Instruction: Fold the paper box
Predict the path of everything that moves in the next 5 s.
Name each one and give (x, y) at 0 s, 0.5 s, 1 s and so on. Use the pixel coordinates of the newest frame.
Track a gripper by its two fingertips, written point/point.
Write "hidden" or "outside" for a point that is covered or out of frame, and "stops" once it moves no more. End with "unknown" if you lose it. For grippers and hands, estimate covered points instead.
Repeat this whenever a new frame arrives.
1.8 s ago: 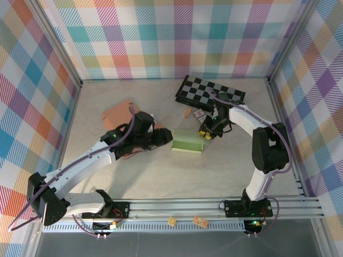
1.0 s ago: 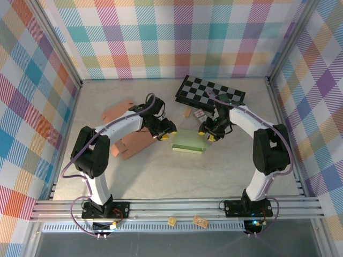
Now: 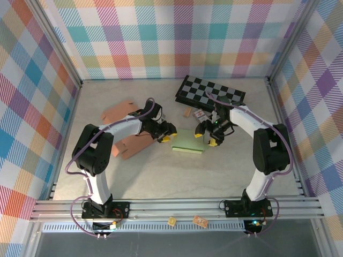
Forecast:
robot's left gripper: (170, 139)/(176, 135) (169, 141)/(174, 138) (170, 142)/(173, 139) (170, 142)/(173, 140) (171, 142)/(173, 140) (171, 141)/(173, 140) (170, 142)/(172, 141) (167, 143)/(169, 142) (167, 143)/(169, 142) (163, 141)/(168, 139) (175, 131)/(182, 138)
robot's right gripper: (197, 137)/(208, 144) (198, 140)/(206, 145) (200, 143)/(206, 146) (200, 143)/(205, 146) (198, 142)/(206, 147) (196, 137)/(206, 143) (195, 134)/(204, 141) (193, 131)/(200, 139) (189, 130)/(195, 137) stops

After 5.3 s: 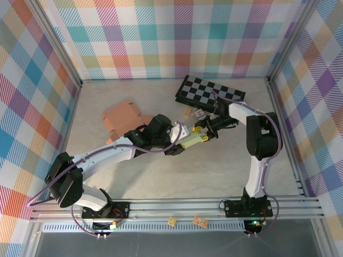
robot's left gripper: (178, 135)/(184, 147) (180, 141)/(183, 154) (181, 142)/(183, 154) (181, 143)/(183, 155) (181, 143)/(183, 154) (181, 143)/(183, 154) (178, 144)/(180, 155) stops
robot's right gripper: (193, 133)/(196, 139) (193, 135)/(197, 142) (195, 142)/(199, 150) (196, 142)/(200, 152) (204, 132)/(210, 146) (216, 126)/(224, 131) (206, 135)/(215, 134) (204, 140)/(211, 136) (204, 139)/(211, 135) (204, 138)/(210, 134) (203, 138)/(206, 135)

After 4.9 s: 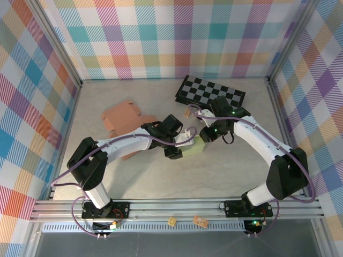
robot's left gripper: (178, 143)/(180, 154) (178, 143)/(180, 154) (178, 143)/(180, 153) (178, 141)/(180, 152) (178, 142)/(180, 152) (178, 142)/(180, 152) (178, 142)/(181, 152) (178, 142)/(181, 152) (178, 140)/(182, 151) (179, 133)/(186, 143) (172, 131)/(180, 137)

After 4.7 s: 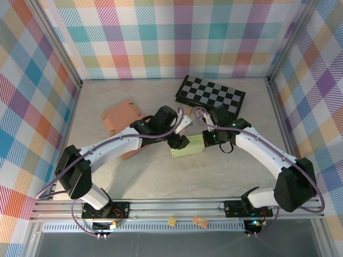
robot's left gripper: (179, 131)/(186, 141) (166, 134)/(174, 139) (165, 140)/(173, 144) (169, 142)/(175, 145) (172, 143)/(173, 143) (174, 143)/(175, 144) (176, 143)/(177, 143) (176, 142)/(177, 142) (176, 146)/(177, 146) stops

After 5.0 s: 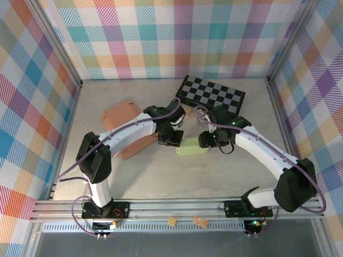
robot's left gripper: (177, 146)/(177, 146) (178, 147)/(178, 147) (178, 147)/(178, 147) (178, 147)/(178, 147) (178, 147)/(179, 148) (178, 146)/(183, 146) (179, 143)/(185, 140) (175, 147)/(181, 143) (176, 145)/(181, 141) (176, 148)/(180, 145) (177, 148)/(180, 146)
robot's right gripper: (202, 144)/(212, 143) (199, 133)/(211, 142) (205, 134)/(210, 151) (207, 135)/(211, 149) (208, 139)/(211, 149) (208, 140)/(211, 148) (208, 141)/(211, 147) (209, 142)/(211, 147) (209, 142)/(211, 147) (209, 143)/(211, 148) (210, 143)/(213, 150)

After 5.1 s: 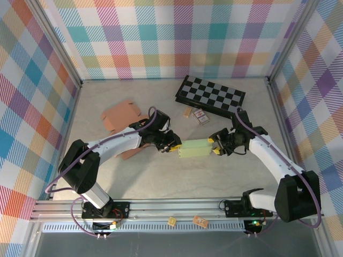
light green paper box: (195, 148) (195, 148) (195, 148) (195, 148) (199, 146) (210, 143) (226, 137) (231, 139) stops
robot's left gripper: (177, 148)/(180, 146) (177, 148)/(180, 146) (177, 143)/(183, 140) (164, 131)/(169, 127) (161, 135)/(166, 131) (158, 134)/(163, 130) (159, 132)/(163, 128) (159, 132)/(163, 129) (155, 133)/(160, 130) (121, 131)/(126, 126) (108, 136)/(113, 130)
robot's right gripper: (210, 142)/(213, 149) (207, 136)/(213, 150) (201, 135)/(205, 151) (196, 138)/(199, 152) (196, 140)/(198, 150) (212, 137)/(214, 146) (233, 131)/(234, 139) (236, 135)/(237, 148) (241, 137)/(243, 151) (199, 122)/(208, 131) (182, 128)/(191, 136)

